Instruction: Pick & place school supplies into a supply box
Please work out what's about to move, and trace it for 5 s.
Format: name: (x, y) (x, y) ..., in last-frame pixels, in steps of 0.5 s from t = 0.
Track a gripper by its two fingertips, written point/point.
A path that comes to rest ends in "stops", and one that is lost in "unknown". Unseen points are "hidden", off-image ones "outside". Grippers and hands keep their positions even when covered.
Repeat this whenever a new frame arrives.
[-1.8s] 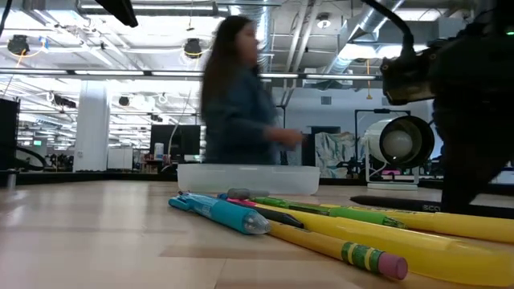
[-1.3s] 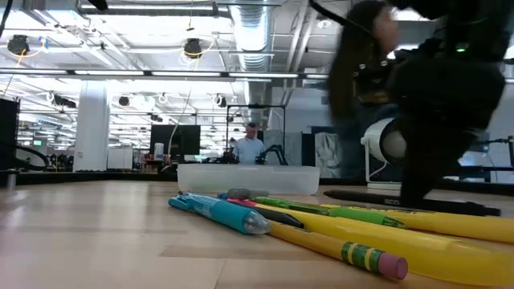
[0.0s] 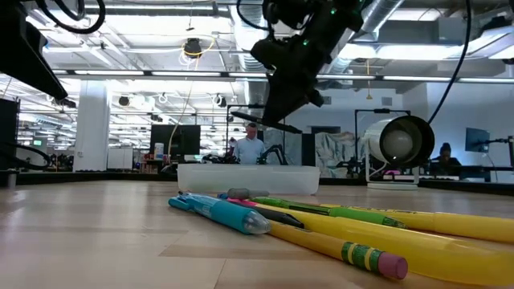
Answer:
black marker: (267, 123) (264, 149) hidden hidden hidden hidden hidden hidden hidden hidden hidden
robot's left gripper: (63, 97)/(56, 95) (62, 97)/(57, 94) (60, 99)/(54, 96) (61, 97)/(54, 92) (65, 89)/(29, 76) (62, 141)/outside (27, 177)/outside (1, 212)/outside (12, 220)/outside outside (10, 221)/outside
robot's right gripper: (265, 123)/(266, 124) (255, 145)/(255, 145) (261, 165)/(264, 165) (257, 147)/(263, 149) (268, 60)/(270, 67) (343, 44)/(341, 52) (435, 39)/(433, 46) (492, 40)/(491, 49) (497, 41)/(495, 49) (495, 42)/(494, 50) (491, 44)/(490, 51)

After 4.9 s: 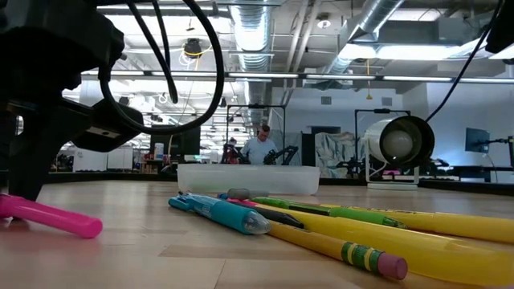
pink highlighter: (42, 214) (81, 199) (163, 158) (235, 131) (255, 138) (259, 136) hidden hidden hidden hidden hidden
robot's left gripper: (6, 222)/outside (45, 215)/(30, 215) (148, 156)/(140, 154) (238, 134)/(236, 133) (245, 142)/(244, 143) (250, 140)/(248, 141) (245, 142)/(242, 143) (217, 97)/(210, 91) (181, 76)/(174, 68) (144, 74)/(137, 66) (129, 68)/(121, 60)
robot's right gripper: (494, 45)/(493, 51) (489, 43)/(489, 50) (490, 44)/(489, 50) (490, 43)/(489, 50) (477, 38)/(478, 46) (447, 48)/(449, 53) (436, 42)/(438, 50) (375, 56)/(376, 66) (317, 105)/(323, 114) (253, 112)/(266, 123) (244, 165)/(262, 175)

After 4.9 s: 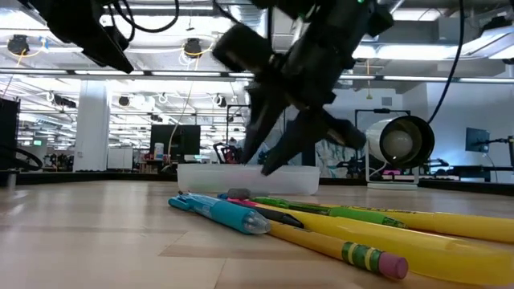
gray pen: (248, 193) (248, 193) (260, 193) (276, 196) (272, 197) (264, 195) (250, 172) (243, 139) (253, 134) (258, 145) hidden
orange pencil: hidden hidden hidden hidden (443, 206) (459, 201) (469, 199) (475, 198) stops
green pen: (328, 211) (328, 211) (329, 211) (339, 212) (353, 214) stops
yellow highlighter with black lettering: (426, 222) (426, 222) (426, 222) (434, 222) (455, 225) stops
robot's left gripper: (131, 69)/(123, 62) (130, 64)/(122, 57) (130, 65)/(122, 58) (130, 65)/(122, 58) (130, 65)/(122, 58) (132, 65)/(124, 59) (132, 65)/(124, 59) (133, 65)/(125, 59) (136, 62)/(131, 55) (140, 63)/(137, 56) (144, 61)/(142, 54)
robot's right gripper: (246, 162)/(262, 172) (249, 178)/(267, 187) (252, 195)/(271, 203) (272, 207)/(275, 208) (269, 207)/(269, 207) (254, 196)/(254, 196) (243, 183)/(244, 183) (246, 122)/(247, 123) (259, 135)/(260, 136) (260, 150)/(261, 150) (258, 148)/(264, 150)

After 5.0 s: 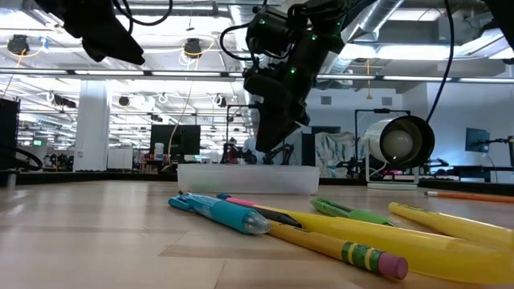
teal pen: (219, 213) (219, 213) (219, 213) (219, 213) (216, 212) (205, 210) (189, 205) (174, 201) (139, 185) (156, 147) (207, 130)
yellow pencil with pink eraser: (321, 243) (321, 243) (321, 243) (321, 243) (322, 243) (323, 238) (324, 223) stops
green pen: (353, 214) (353, 214) (353, 214) (353, 214) (353, 214) (355, 213) (363, 210) stops
yellow highlighter: (395, 244) (395, 244) (395, 244) (395, 244) (396, 244) (399, 241) (410, 230) stops
pink and black pen: (261, 210) (261, 210) (261, 210) (261, 210) (262, 210) (266, 208) (278, 203) stops
robot's left gripper: (144, 61)/(142, 54) (148, 51)/(146, 42) (171, 53)/(156, 39) (205, 128)/(182, 117) (209, 184)/(184, 180) (205, 218)/(184, 217) (154, 241)/(148, 242) (144, 246)/(135, 248) (129, 210)/(122, 211) (155, 146)/(152, 146) (225, 127)/(225, 127)
robot's right gripper: (258, 148)/(264, 150) (289, 99)/(293, 104) (354, 70)/(357, 73) (424, 80)/(428, 84) (478, 93)/(482, 97) (508, 89)/(511, 95) (502, 88)/(505, 93) (502, 89)/(505, 94) (493, 89)/(497, 93) (470, 90)/(475, 94) (455, 90)/(461, 94)

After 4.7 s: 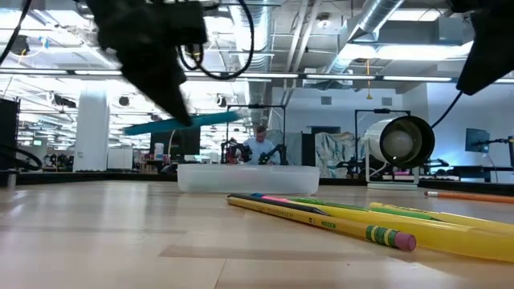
teal pen: (185, 123) (222, 135) (231, 170) (235, 184) stops
robot's left gripper: (190, 127)/(189, 126) (227, 137)/(228, 137) (236, 157)/(237, 157) (246, 147)/(248, 145) (269, 82)/(267, 73) (273, 25)/(269, 10) (267, 13)/outside (247, 23)/(241, 7) (205, 20)/(200, 11) (169, 17)/(165, 12) (139, 47)/(135, 43)
robot's right gripper: (461, 91)/(467, 94) (453, 90)/(460, 94) (442, 92)/(450, 96) (441, 93)/(449, 97) (490, 146)/(504, 147) (497, 179)/(508, 177) (484, 196)/(492, 193) (495, 208)/(504, 206) outside outside outside

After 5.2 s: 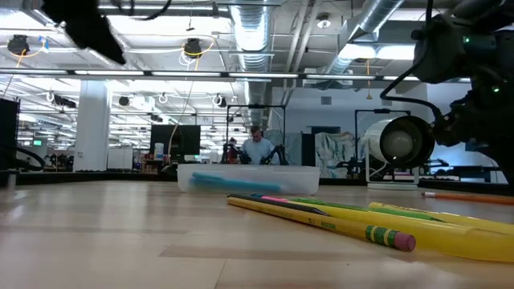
orange pencil: (477, 199) (466, 199) (450, 200) (442, 198) (431, 174) (396, 145) (341, 148) (287, 150) (255, 152) hidden hidden
robot's left gripper: (126, 62)/(123, 54) (118, 94)/(118, 81) (124, 90)/(124, 78) (126, 87)/(126, 74) (127, 86)/(127, 74) (127, 86)/(127, 73) (130, 81)/(130, 67) (134, 77)/(134, 62) (134, 77)/(134, 62) (135, 76)/(135, 62) (150, 58)/(148, 42)
robot's right gripper: outside (503, 206)/(504, 207) (459, 206)/(459, 206) (454, 205)/(454, 205) (445, 176)/(445, 176) (381, 133)/(381, 133) (302, 116)/(302, 116) (268, 149)/(268, 149) (268, 157)/(268, 157) (265, 153)/(271, 156) (290, 98)/(293, 103)

